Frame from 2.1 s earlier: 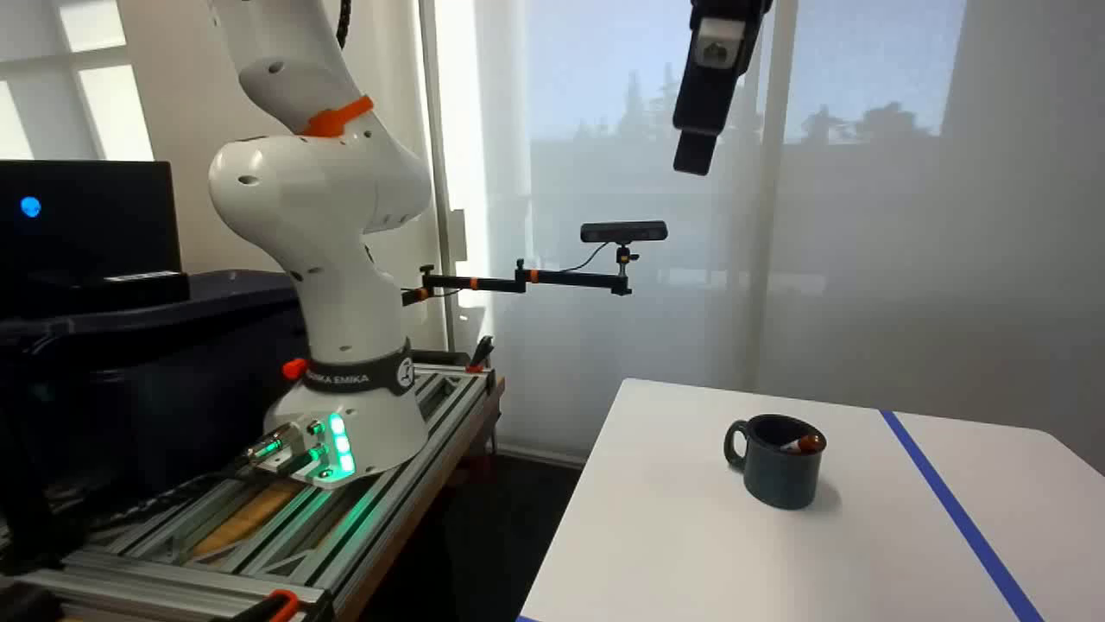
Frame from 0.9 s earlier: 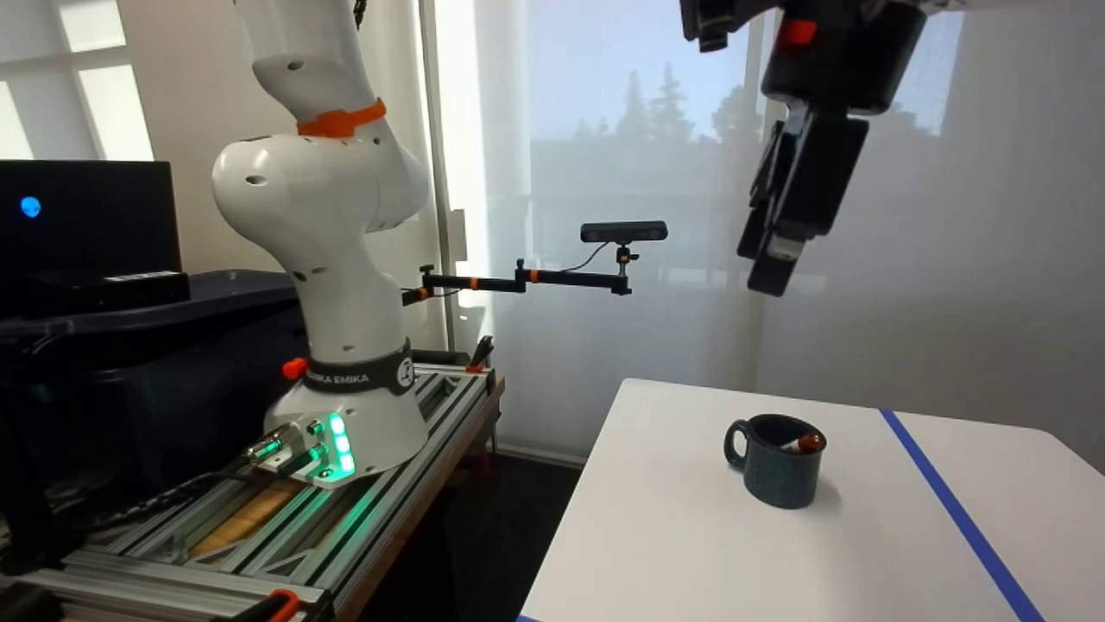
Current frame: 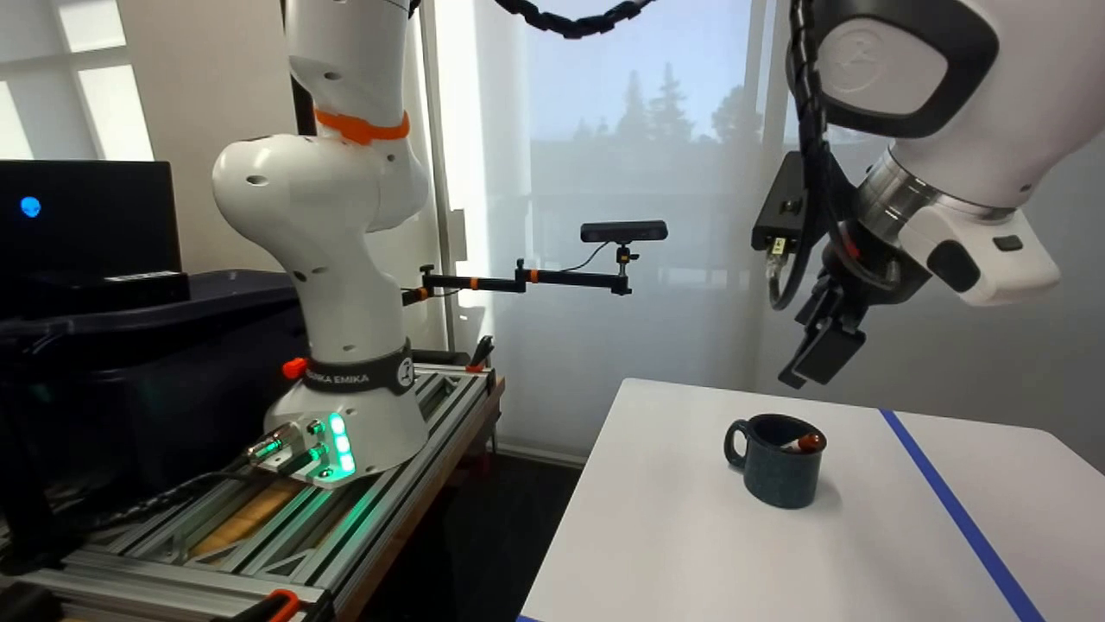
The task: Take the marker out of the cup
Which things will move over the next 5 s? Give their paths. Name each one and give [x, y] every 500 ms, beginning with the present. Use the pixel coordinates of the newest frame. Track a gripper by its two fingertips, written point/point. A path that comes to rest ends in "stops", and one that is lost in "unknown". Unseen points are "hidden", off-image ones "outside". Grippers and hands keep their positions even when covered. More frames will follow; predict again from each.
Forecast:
red and white marker: [787, 456] [787, 456] [787, 456] [787, 456] [787, 456] [787, 456] [787, 456] [787, 455] [793, 446] [803, 430] [814, 414]
gripper: [787, 384]/[801, 328] [792, 413]/[813, 361] [800, 435]/[825, 387] [800, 447]/[828, 404] [797, 457]/[823, 416] [803, 454]/[824, 419] [808, 448]/[823, 424] [807, 447]/[820, 427] [809, 442]/[815, 434] [798, 418]/[803, 410] [815, 384]/[822, 375]

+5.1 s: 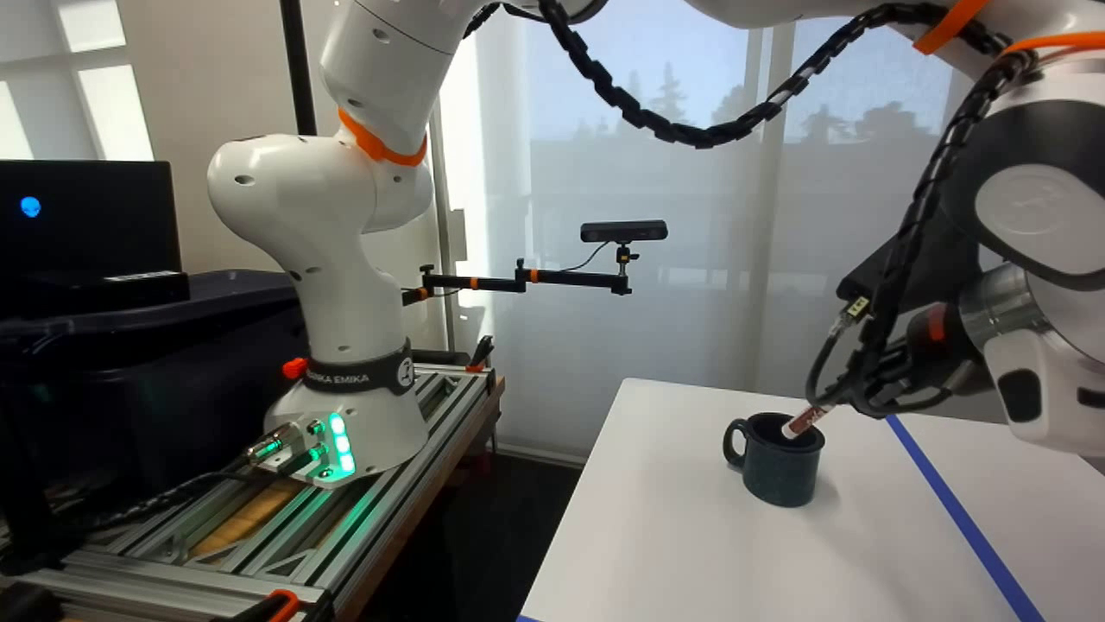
red and white marker: [817, 409] [811, 468] [805, 526] [807, 557] [842, 584] [869, 596] stops
gripper: [829, 398]/[838, 389] [829, 475]/[840, 466] [811, 530]/[822, 522] [820, 576]/[830, 568] outside/[905, 620] outside outside/[939, 585] [893, 515]/[914, 456] [879, 465]/[870, 414] [898, 461]/[864, 412] [899, 462]/[863, 413]

